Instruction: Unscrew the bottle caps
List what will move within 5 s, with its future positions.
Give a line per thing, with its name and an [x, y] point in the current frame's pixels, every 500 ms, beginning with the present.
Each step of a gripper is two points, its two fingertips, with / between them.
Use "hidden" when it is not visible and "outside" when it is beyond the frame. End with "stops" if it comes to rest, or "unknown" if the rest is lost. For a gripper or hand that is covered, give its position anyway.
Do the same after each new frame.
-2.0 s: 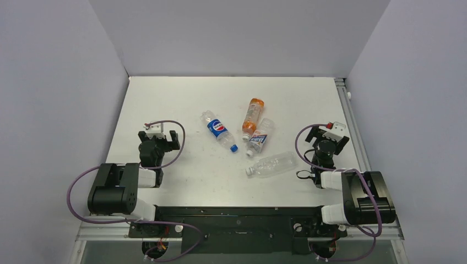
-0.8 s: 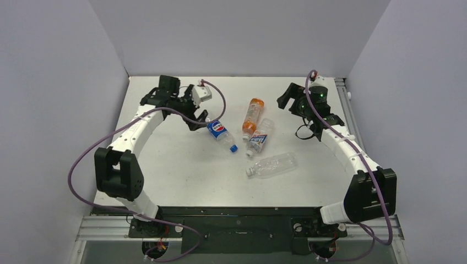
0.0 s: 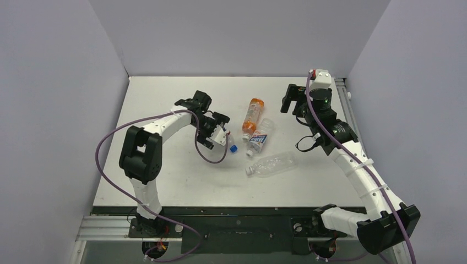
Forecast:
clear Pepsi bottle with blue label: [218, 131] [220, 128] [219, 125] [219, 115] [219, 112] [220, 112] [218, 115] [219, 116] [220, 118] [221, 123] [223, 130]
blue bottle cap: [233, 148] [236, 145] [240, 137] [244, 122] hidden [238, 88] [232, 93] [231, 93] hidden hidden hidden
robot's left gripper: [223, 126]/[213, 143] [227, 120]/[218, 133] [220, 132]/[217, 138] [220, 106]/[222, 115] [225, 110]/[228, 117] [225, 109]/[229, 116] [224, 103]/[234, 123] [228, 109]/[233, 119] [230, 111]/[234, 119] [230, 111]/[234, 119] [232, 117]/[234, 125]
robot's right gripper: [284, 100]/[304, 103] [281, 99]/[301, 102] [269, 102]/[289, 104] [248, 92]/[267, 92] [233, 92]/[250, 91] [228, 93]/[236, 93] [223, 99]/[229, 97] [218, 96]/[233, 93] [222, 88]/[228, 87] [222, 88]/[227, 87] [213, 92]/[216, 89]

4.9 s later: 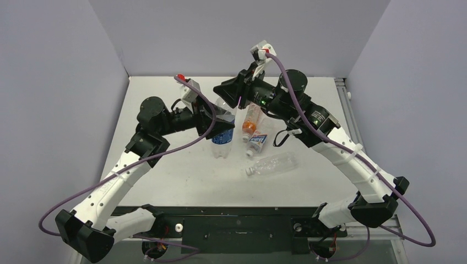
clear Pepsi bottle with blue label: [223, 129] [225, 136] [221, 123] [220, 118] [221, 121] [225, 132] [225, 136] [222, 127] [222, 126] [226, 136] [227, 134]
robot's left gripper: [231, 115]/[234, 122] [233, 127]/[233, 135] [228, 110]/[231, 118] [225, 107]/[229, 115] [226, 109]/[230, 116] [233, 123]/[234, 132] [233, 125]/[234, 134] [228, 112]/[232, 120] [228, 113]/[232, 121] [233, 125]/[234, 133] [232, 119]/[235, 127]
robot's right gripper: [214, 90]/[218, 87] [218, 104]/[219, 99] [213, 96]/[231, 87] [217, 87]/[228, 85] [218, 88]/[224, 86] [218, 101]/[220, 98] [221, 97]/[235, 86] [212, 90]/[226, 85] [216, 90]/[221, 88] [209, 102]/[212, 99] [211, 96]/[228, 86]

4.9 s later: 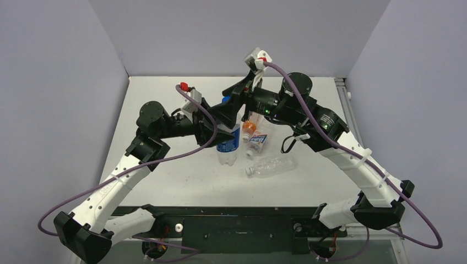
clear Pepsi bottle with blue label: [228, 136] [223, 124] [222, 125] [225, 133] [227, 140] [225, 132] [222, 127] [224, 134] [228, 142] [226, 132] [225, 128]
robot's left gripper: [234, 125]/[235, 133] [226, 112]/[230, 119] [226, 114]/[230, 121] [229, 120]/[233, 127] [235, 135]/[234, 144] [230, 119]/[234, 127] [226, 115]/[230, 123] [227, 119]/[231, 127] [232, 137]/[232, 146] [228, 120]/[231, 127] [225, 119]/[229, 127]
robot's right gripper: [208, 109]/[221, 95] [210, 90]/[231, 85] [211, 90]/[219, 88] [213, 96]/[217, 93] [215, 114]/[216, 110] [218, 87]/[238, 80] [213, 91]/[225, 88] [211, 95]/[216, 92] [206, 114]/[209, 109] [210, 92]/[232, 84] [209, 97]/[220, 93]

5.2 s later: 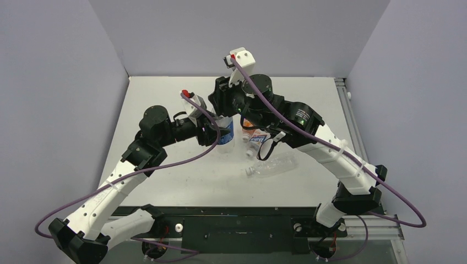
clear Pepsi bottle with blue label: [225, 128] [226, 137] [228, 149] [226, 135] [225, 134] [225, 134] [228, 143] [228, 149] [223, 147] stops
robot's left gripper: [226, 120]/[230, 128] [231, 132]/[233, 140] [233, 142]/[232, 151] [230, 127]/[232, 135] [228, 125]/[232, 133] [227, 123]/[231, 131] [231, 135]/[233, 144] [232, 140]/[232, 149] [226, 142]/[228, 151] stops
robot's right gripper: [210, 97]/[217, 95] [212, 108]/[217, 105] [210, 120]/[213, 113] [213, 92]/[232, 84] [212, 99]/[225, 94] [214, 98]/[220, 96] [214, 111]/[217, 107] [217, 116]/[220, 112] [269, 78]/[273, 78] [293, 125]/[297, 127] [293, 132]/[296, 134]

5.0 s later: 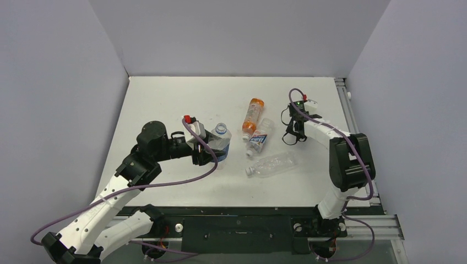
clear Pepsi bottle with blue label: [220, 146] [220, 146] [220, 145] [221, 145] [222, 145] [221, 141] [219, 122] [216, 110] [215, 115] stops
robot's left gripper: [223, 141]/[225, 150] [223, 141]/[226, 150] [223, 140]/[226, 149] [224, 140]/[227, 148] [224, 138]/[227, 146] [206, 125]/[221, 144] [175, 128]/[195, 143] [178, 132]/[196, 147] stops
robot's right gripper: [293, 132]/[296, 134] [288, 135]/[301, 142] [258, 85]/[275, 89] [211, 121]/[223, 109] [213, 127]/[219, 121] [216, 115]/[220, 111] [207, 94]/[212, 92] [211, 88]/[216, 86] [209, 98]/[214, 96] [205, 102]/[218, 97] [204, 101]/[222, 95]

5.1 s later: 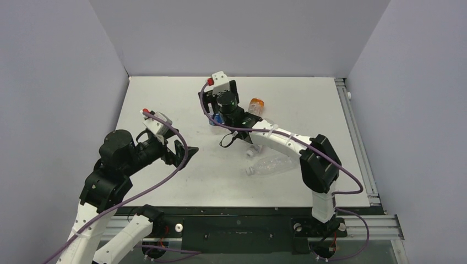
orange drink bottle with white cap: [252, 118] [252, 118] [252, 118] [251, 112] [249, 96] [247, 80] [215, 111] [204, 144] [198, 148] stops
robot's left gripper: [180, 130]/[198, 145] [184, 125]/[201, 141] [190, 124]/[206, 142] [190, 124]/[205, 143] [190, 125]/[205, 143] [190, 110]/[205, 132] [191, 119]/[198, 141] [195, 131]/[197, 145] [196, 132]/[196, 146] [197, 135]/[197, 140] [193, 130]/[195, 136]
robot's right gripper: [205, 98]/[224, 92] [247, 74]/[267, 77] [245, 100]/[262, 101] [243, 115]/[257, 116] [242, 118]/[251, 118] [242, 87]/[251, 89] [209, 118]/[217, 114] [198, 152]/[206, 145] [191, 156]/[200, 148] [189, 159]/[202, 146] [216, 114]/[234, 101]

